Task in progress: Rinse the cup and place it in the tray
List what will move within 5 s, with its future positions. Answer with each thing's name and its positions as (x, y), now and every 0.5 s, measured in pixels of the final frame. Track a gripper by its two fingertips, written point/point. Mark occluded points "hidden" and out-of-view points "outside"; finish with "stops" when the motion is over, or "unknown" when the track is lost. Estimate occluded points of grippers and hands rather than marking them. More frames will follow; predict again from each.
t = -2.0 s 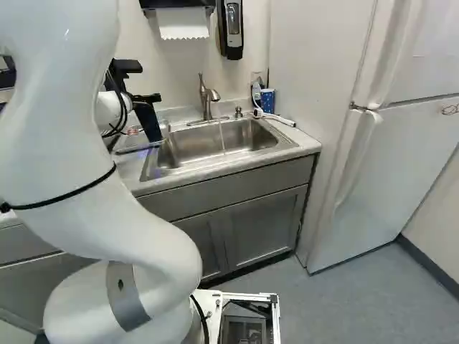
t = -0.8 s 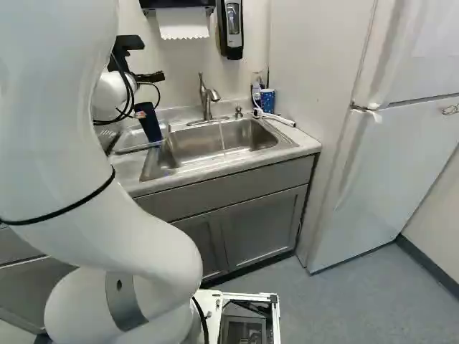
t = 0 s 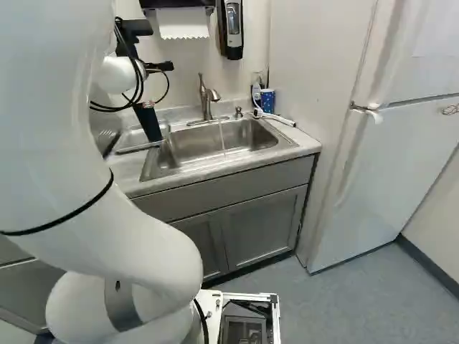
black two-finger gripper: (136, 71)/(172, 66) (143, 65)/(179, 60) (150, 57)/(186, 52) (160, 55)/(196, 50) (166, 59)/(202, 54) (168, 64)/(203, 60) (167, 69)/(202, 64) (167, 71)/(202, 67) (167, 73)/(202, 69) stops

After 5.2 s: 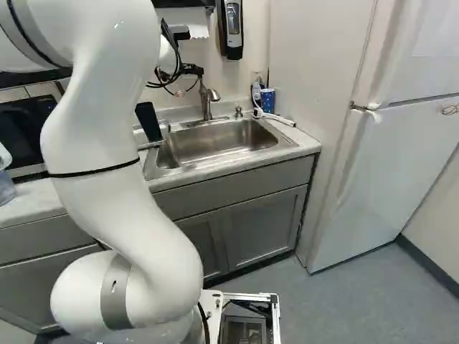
black two-finger gripper: (168, 76)/(203, 72) (169, 74)/(205, 71) (171, 73)/(207, 69) (173, 72)/(209, 68) (177, 72)/(213, 69) (181, 75)/(218, 71) (181, 87)/(219, 83) (177, 104)/(216, 102) (176, 108)/(215, 106) stops

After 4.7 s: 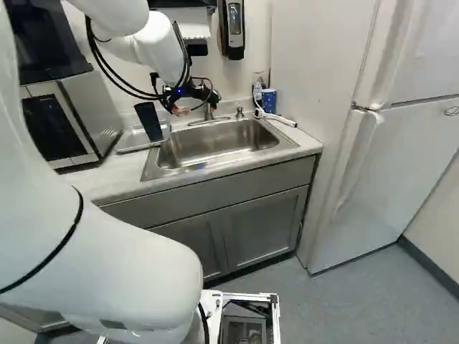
metal faucet handle: (202, 82) (211, 82) (217, 81) (223, 80) (228, 79) stops
black two-finger gripper: (176, 110)/(214, 108) (176, 110)/(214, 108) (176, 110)/(214, 108) (176, 110)/(214, 108) (176, 110)/(214, 108) (176, 110)/(214, 108) (176, 110)/(214, 108) (176, 110)/(215, 108) (176, 112)/(216, 110) (179, 115)/(218, 113) (184, 122)/(222, 120)

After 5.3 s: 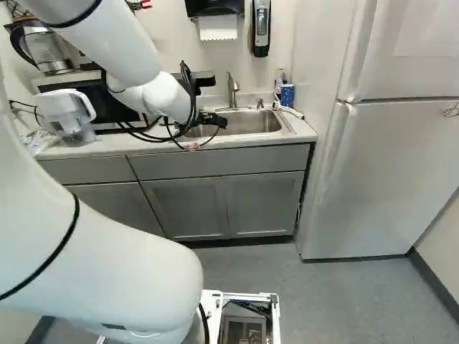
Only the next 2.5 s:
black two-finger gripper: (186, 128)/(225, 125) (190, 140)/(229, 138) (191, 152)/(230, 150) (191, 161)/(230, 158) (190, 165)/(229, 162) (189, 168)/(229, 166)

